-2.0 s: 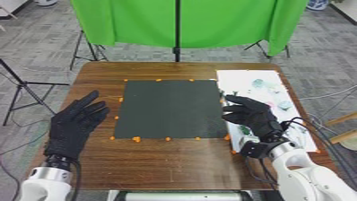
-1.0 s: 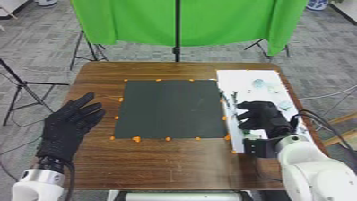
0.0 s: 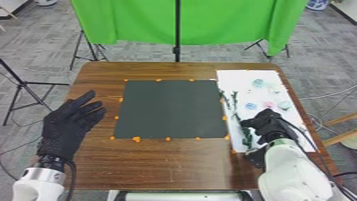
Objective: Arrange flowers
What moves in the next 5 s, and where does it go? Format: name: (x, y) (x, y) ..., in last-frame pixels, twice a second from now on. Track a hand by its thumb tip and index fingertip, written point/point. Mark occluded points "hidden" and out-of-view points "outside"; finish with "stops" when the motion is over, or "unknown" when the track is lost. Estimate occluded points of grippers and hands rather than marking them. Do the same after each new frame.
green fern leaf: (245, 134) (245, 134) (245, 134) (245, 134) (245, 131) (244, 133) (208, 107) (166, 111) hidden (166, 114) (165, 117)
left hand: (70, 100)/(93, 93) (71, 100)/(94, 91) (71, 99)/(94, 90) (71, 98)/(95, 89) (70, 97)/(94, 88) (70, 97)/(93, 88) (69, 90)/(94, 83) (86, 76)/(113, 68) (119, 62)/(145, 59) (112, 53)/(139, 49) (96, 61)/(123, 54)
right hand: (251, 123)/(240, 123) (249, 126)/(240, 125) (247, 129)/(240, 127) (244, 131)/(239, 128) (247, 129)/(243, 126) (248, 131)/(244, 128) (211, 106)/(208, 102) (169, 112)/(163, 108) (173, 118)/(168, 114) (170, 114)/(165, 111) (169, 117)/(164, 113)

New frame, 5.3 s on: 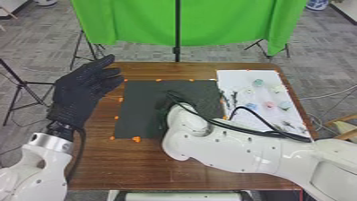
green fern leaf: (164, 118) (160, 121) (156, 123) (153, 123) (152, 123) (152, 124) (149, 123) (146, 123) stops
left hand: (86, 65)/(113, 57) (85, 64)/(113, 56) (84, 63)/(112, 54) (84, 62)/(112, 54) (84, 63)/(112, 55) (81, 66)/(108, 59) (80, 65)/(108, 56) (78, 64)/(106, 56) (75, 66)/(103, 58) (67, 71)/(95, 63) (57, 77)/(86, 69)
right hand: (169, 118)/(163, 114) (165, 120)/(159, 116) (161, 122)/(155, 117) (159, 122)/(153, 117) (158, 122)/(151, 117) (162, 124)/(156, 119) (158, 125)/(152, 120) (154, 125)/(146, 119) (152, 124)/(142, 118) (170, 111)/(158, 105) (222, 95)/(209, 91)

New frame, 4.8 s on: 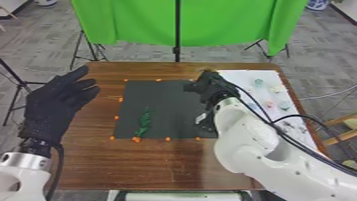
branched sprig with pale buds: (292, 133) hidden (292, 133) (292, 133) (292, 133) (290, 131) (288, 129) (259, 119) (201, 103) (168, 102) (161, 112)
left hand: (57, 77)/(87, 69) (56, 78)/(85, 70) (54, 83)/(81, 73) (55, 82)/(83, 73) (56, 82)/(84, 72) (56, 82)/(84, 72) (56, 83)/(84, 73) (54, 82)/(82, 72) (57, 72)/(86, 63) (68, 58)/(97, 50) (78, 57)/(107, 48)
right hand: (197, 93)/(184, 88) (260, 99)/(246, 95) (297, 121)/(283, 117) (306, 132)/(293, 128) (301, 137)/(289, 133) (299, 136)/(290, 132) (297, 134)/(291, 130) (271, 124)/(267, 119) (216, 106)/(211, 101) (181, 104)/(175, 98) (173, 112)/(167, 107)

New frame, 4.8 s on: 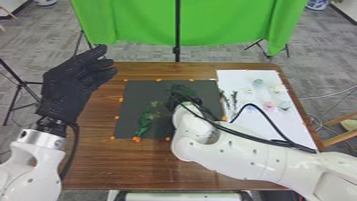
branched sprig with pale buds: (162, 110) (160, 114) (159, 118) (161, 118) (158, 119) (156, 120) (156, 122) (156, 123) (157, 123) stops
left hand: (76, 57)/(105, 48) (80, 56)/(110, 48) (78, 57)/(108, 48) (71, 60)/(102, 51) (71, 61)/(101, 52) (70, 61)/(100, 52) (70, 62)/(99, 53) (70, 63)/(100, 54) (71, 61)/(101, 52) stops
right hand: (174, 111)/(168, 106) (171, 114)/(165, 109) (170, 117)/(162, 111) (184, 111)/(173, 106) (179, 120)/(170, 116) (174, 130)/(167, 125) (171, 133)/(164, 129) (167, 126)/(153, 119) (161, 126)/(149, 120) (158, 127)/(149, 121) (161, 124)/(153, 119)

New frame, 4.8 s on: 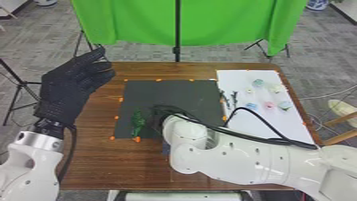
left hand: (74, 59)/(104, 50) (73, 62)/(103, 53) (72, 65)/(101, 57) (71, 68)/(100, 60) (70, 71)/(98, 63) (71, 72)/(99, 64) (72, 70)/(101, 62) (72, 71)/(101, 63) stops
right hand: (160, 128)/(153, 123) (163, 119)/(153, 113) (165, 110)/(154, 104) (178, 100)/(165, 94) (218, 96)/(206, 91) (229, 104)/(220, 100) (230, 107)/(224, 103) (232, 105)/(228, 101) (232, 100)/(227, 96) (207, 100)/(202, 96) (199, 108)/(194, 103)

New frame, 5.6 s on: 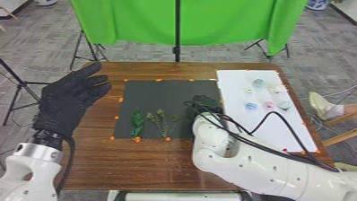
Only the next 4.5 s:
left hand: (71, 73)/(99, 65) (74, 75)/(100, 67) (74, 75)/(101, 67) (74, 76)/(100, 68) (74, 76)/(100, 69) (71, 76)/(98, 69) (70, 75)/(98, 68) (70, 75)/(98, 67) (68, 73)/(97, 64) (73, 58)/(103, 50)
right hand: (195, 118)/(190, 114) (194, 119)/(188, 114) (197, 117)/(191, 112) (198, 117)/(189, 112) (204, 112)/(193, 107) (234, 93)/(222, 88) (248, 106)/(238, 104) (251, 110)/(246, 106) (231, 100)/(227, 95) (176, 95)/(171, 90)

